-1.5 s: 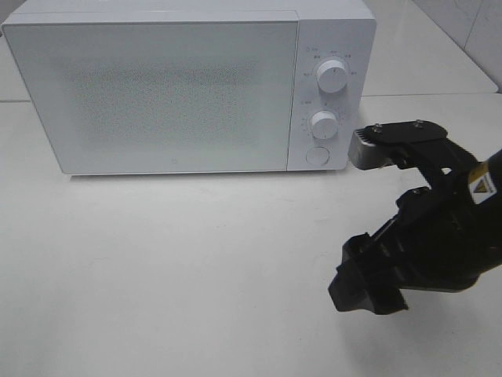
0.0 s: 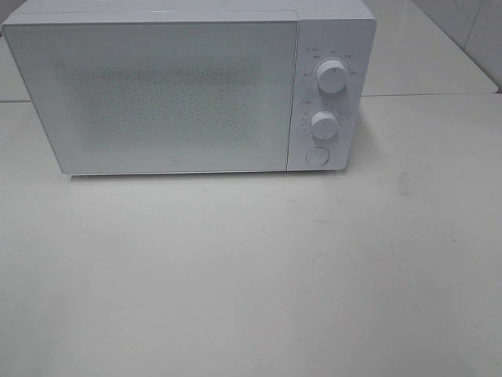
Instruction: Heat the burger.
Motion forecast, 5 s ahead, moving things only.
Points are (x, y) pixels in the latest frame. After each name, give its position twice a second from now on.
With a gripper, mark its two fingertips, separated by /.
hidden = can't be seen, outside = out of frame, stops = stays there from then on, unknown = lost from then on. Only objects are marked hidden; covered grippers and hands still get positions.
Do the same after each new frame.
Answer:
black robot gripper: outside outside outside outside outside outside (455, 59)/(453, 75) (426, 54)/(423, 69) (409, 74)/(407, 89) (382, 111)/(379, 125) (348, 136)/(347, 149)

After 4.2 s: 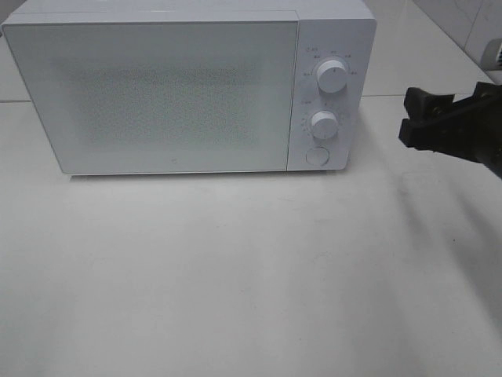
black robot gripper: (408, 90)/(406, 104) (364, 126)/(362, 139) (337, 143)/(337, 155) (331, 145)/(330, 156) (341, 133)/(340, 149) (354, 140)/(350, 168) (351, 159)/(351, 175) (333, 175)/(334, 183) (318, 167)/(320, 174) (317, 154)/(317, 161) (314, 154)/(314, 161)

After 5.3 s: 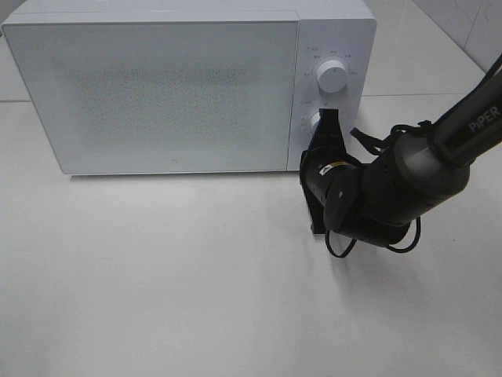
white microwave door: (160, 97) (160, 97) (160, 97) (152, 113) (116, 159) (92, 174) stops
black robot gripper: (313, 154)/(313, 160) (316, 152)/(316, 159) (315, 152)/(315, 159) (315, 152)/(315, 158) (315, 152)/(315, 159) (315, 152)/(315, 158) (301, 140)/(301, 148) (300, 149)/(299, 157) (306, 184)/(306, 192) (322, 205)/(326, 211) (341, 202)/(348, 208)

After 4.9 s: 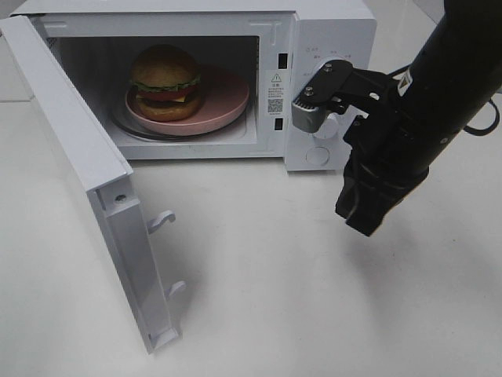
black robot gripper: (339, 209)/(347, 214) (343, 192)/(348, 201) (330, 191)/(333, 198) (301, 178)/(302, 185) (268, 166)/(268, 173) (233, 154)/(233, 162) (208, 147)/(209, 158) (196, 143)/(198, 161) (189, 129)/(190, 148) (198, 122)/(198, 138) (211, 117)/(211, 129)

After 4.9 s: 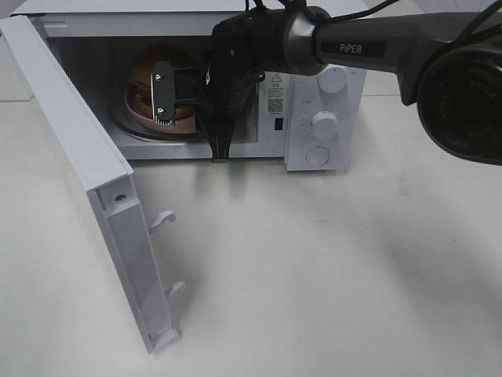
pink plate: (187, 101) (189, 103) (190, 104) (187, 104) (184, 107) (188, 119) (214, 137) (253, 156) (295, 179) (348, 201) (407, 201)
burger: (164, 82) (169, 81) (173, 80) (172, 80) (167, 84) (168, 96) (192, 113) (230, 128) (271, 146) (320, 161) (382, 156)
black robot gripper: (210, 119)/(210, 130) (215, 104)/(215, 118) (219, 89)/(219, 106) (208, 73)/(212, 93) (205, 67)/(212, 87) (216, 76)/(224, 93) (244, 93)/(252, 108) (289, 112)/(297, 125) (346, 135)/(354, 148) (412, 154)/(420, 167) (470, 153)/(475, 167)

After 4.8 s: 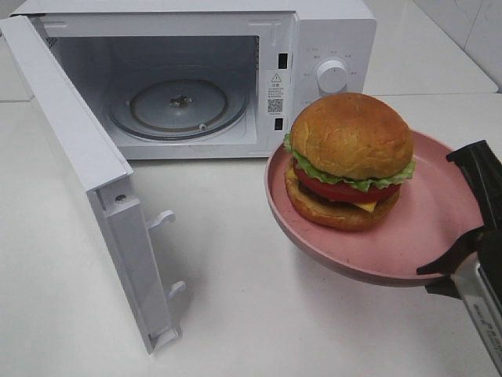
pink plate: (378, 206) (451, 193) (500, 187) hidden hidden hidden (500, 294) (500, 290) stops
burger: (349, 162) (432, 147) (499, 149) hidden hidden hidden hidden hidden hidden hidden hidden
black robot gripper: (449, 156)/(457, 170) (500, 149)/(500, 162) outside outside outside (496, 280)/(497, 292) (482, 315)/(476, 333) (482, 308)/(465, 324) (468, 280)/(460, 299) (455, 265)/(473, 294) outside

